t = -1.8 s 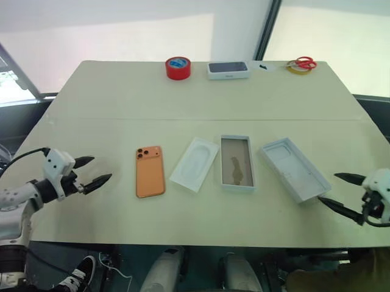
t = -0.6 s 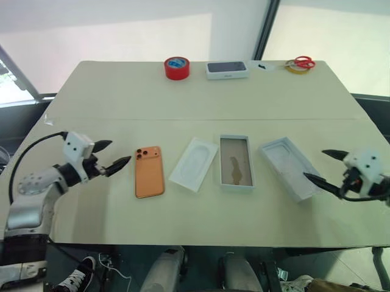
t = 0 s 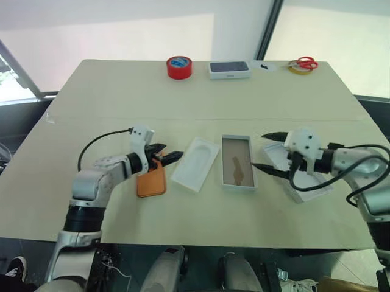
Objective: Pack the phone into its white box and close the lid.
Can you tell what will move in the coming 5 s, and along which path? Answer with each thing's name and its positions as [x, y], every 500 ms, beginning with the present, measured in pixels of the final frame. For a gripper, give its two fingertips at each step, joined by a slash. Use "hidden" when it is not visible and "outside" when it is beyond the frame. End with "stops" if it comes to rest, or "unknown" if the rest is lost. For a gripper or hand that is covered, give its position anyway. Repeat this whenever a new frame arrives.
white insert tray: [194, 164] [194, 164] [201, 164] [192, 155] [193, 136] [201, 139] [212, 142] [221, 148] [218, 152] [215, 152] [213, 152]
white box base: [238, 164] [238, 164] [240, 162] [240, 162] [227, 154] [223, 154] [220, 155] [220, 155] [218, 155] [215, 155] [213, 155]
left gripper: [183, 153]/[166, 145] [199, 160]/[190, 159] [193, 159]/[190, 161] [183, 151]/[181, 153] [182, 134]/[180, 137] [191, 137]/[188, 140] [202, 139]/[199, 142] [212, 141]/[209, 144] [207, 138]/[203, 142] [170, 138]/[167, 142] [131, 151]/[127, 155]
right gripper: [252, 164]/[261, 136] [247, 169]/[257, 141] [246, 167]/[256, 140] [230, 195]/[231, 173] [217, 179]/[219, 175] [229, 177]/[234, 163] [238, 172]/[246, 153] [242, 166]/[252, 149] [235, 160]/[244, 144] [209, 150]/[212, 144] [174, 156]/[175, 155]

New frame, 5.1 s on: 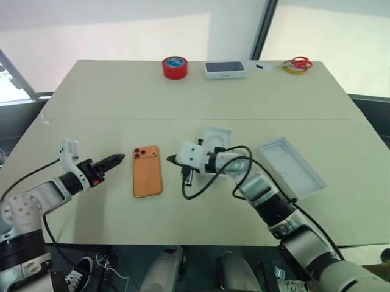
orange phone: [149, 172] [149, 172] [151, 170] [150, 165] [149, 161] [156, 157] [159, 157] [161, 147] [180, 150] [193, 154] [205, 160]
white insert tray: [213, 152] [213, 152] [213, 152] [213, 152] [213, 152] [213, 152] [210, 152] [206, 159] [203, 162] stops
white box base: [213, 155] [213, 155] [213, 155] [213, 155] [213, 155] [213, 155] [210, 155] [206, 161] [203, 165] stops
left gripper: [125, 155]/[121, 159] [140, 167]/[136, 172] [158, 168]/[154, 172] [156, 165]/[152, 169] [153, 162]/[150, 165] [160, 159]/[156, 163] [163, 159]/[159, 162] [165, 149]/[161, 153] [184, 152]/[180, 155] [197, 155]/[193, 158] [206, 153]/[200, 158]
right gripper: [167, 159]/[168, 158] [165, 171]/[165, 169] [163, 171]/[164, 169] [176, 176]/[176, 166] [188, 181]/[189, 164] [201, 179]/[201, 168] [203, 177]/[204, 172] [202, 185]/[203, 181] [209, 186]/[212, 168] [225, 179]/[231, 158] [229, 175]/[235, 154]

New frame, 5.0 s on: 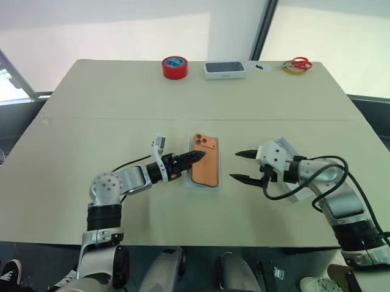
orange phone: [205, 160] [202, 162] [207, 162] [236, 170] [239, 171] [239, 171] [239, 171] [238, 170] [233, 169] stops
white box base: [202, 165] [202, 165] [207, 165] [236, 172] [239, 173] [239, 173] [239, 173] [238, 172] [233, 171] stops
white box lid with phone picture: [294, 170] [294, 170] [294, 170] [301, 173] [301, 173] [301, 173] [299, 172] [294, 171] [278, 128] [221, 119] [200, 155]
left gripper: [206, 153]/[200, 158] [189, 156]/[185, 159] [190, 161]/[187, 163] [219, 167]/[216, 169] [215, 162]/[205, 156] [196, 154]/[183, 137] [181, 168]/[174, 143] [182, 177]/[175, 150] [179, 157]/[177, 150] [179, 151]/[179, 149] [185, 159]/[184, 157]
right gripper: [229, 175]/[235, 154] [229, 173]/[233, 158] [227, 165]/[227, 163] [254, 173]/[254, 170] [261, 168]/[267, 155] [269, 169]/[285, 150] [274, 186]/[293, 172] [278, 183]/[288, 178] [264, 138]/[270, 137] [213, 132]/[216, 132] [196, 158]/[199, 159]

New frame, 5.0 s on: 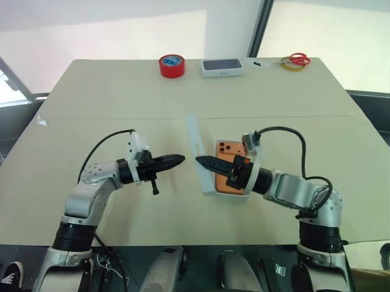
white box lid with phone picture: [200, 155] [204, 167] [221, 167] [228, 170] [230, 170] [233, 169] [236, 169] stops
left gripper: [185, 159]/[184, 157] [199, 173]/[197, 171] [214, 173]/[213, 171] [217, 173]/[216, 171] [207, 180]/[206, 178] [212, 175]/[211, 173] [216, 169]/[215, 168] [218, 170]/[217, 169] [219, 170]/[218, 168] [219, 166]/[218, 164] [221, 154]/[220, 152]
right gripper: [196, 158]/[199, 159] [199, 165]/[202, 166] [218, 163]/[223, 163] [252, 162]/[263, 159] [251, 163]/[253, 162] [255, 164]/[257, 163] [258, 165]/[260, 163] [260, 166]/[261, 165] [257, 166]/[258, 165] [254, 165]/[256, 164] [253, 154]/[254, 153]

